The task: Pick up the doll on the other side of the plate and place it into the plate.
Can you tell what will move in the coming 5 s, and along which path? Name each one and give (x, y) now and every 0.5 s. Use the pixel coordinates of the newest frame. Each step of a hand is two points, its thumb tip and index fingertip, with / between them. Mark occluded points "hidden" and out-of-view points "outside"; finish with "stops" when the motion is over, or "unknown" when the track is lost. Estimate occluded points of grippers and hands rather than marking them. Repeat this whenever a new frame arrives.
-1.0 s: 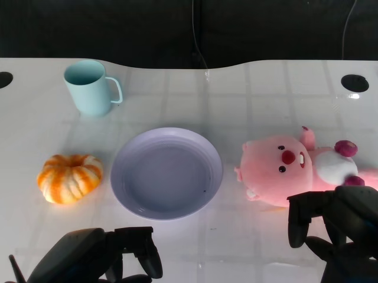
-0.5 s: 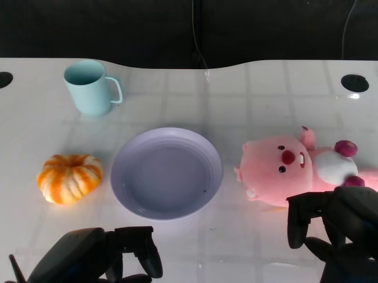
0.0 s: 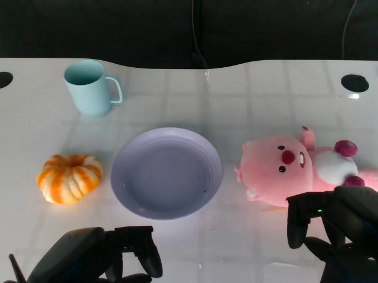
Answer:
pink plush doll: (301, 170) (301, 170) (301, 170) (301, 169) (300, 164) (299, 158) (298, 150) (293, 150) (286, 124) (240, 132) (195, 139)
left robot hand: (150, 278)/(158, 275) (151, 278)/(158, 275) (151, 279)/(159, 277) (153, 281)/(161, 279) (156, 282)/(165, 282) (158, 282)/(167, 282) (160, 282)/(169, 282) (162, 282)/(171, 282) (162, 282)/(171, 282) (165, 282)/(174, 282) (168, 282)/(178, 282)
right robot hand: (305, 240)/(294, 246) (302, 228)/(282, 225) (308, 214)/(289, 167) (316, 209)/(307, 138) (316, 196)/(310, 141) (314, 184)/(310, 142) (312, 172)/(308, 140) (310, 170)/(303, 140) (304, 134)/(300, 110) (260, 138)/(253, 114) (215, 141)/(207, 118)

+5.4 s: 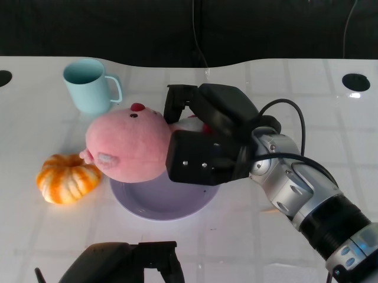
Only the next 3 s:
pink plush doll: (158, 146) (177, 168) (176, 171) stops
left robot hand: (171, 282)/(180, 282) (170, 282)/(180, 282) (169, 282)/(178, 282) (166, 282)/(176, 282) (164, 282)/(173, 282) (159, 282)/(168, 282) (154, 282)/(164, 282)
right robot hand: (180, 144)/(169, 121) (192, 156)/(174, 106) (201, 160)/(180, 89) (247, 194)/(227, 157) (293, 228)/(274, 225) (308, 244)/(293, 251) (303, 249)/(290, 256)

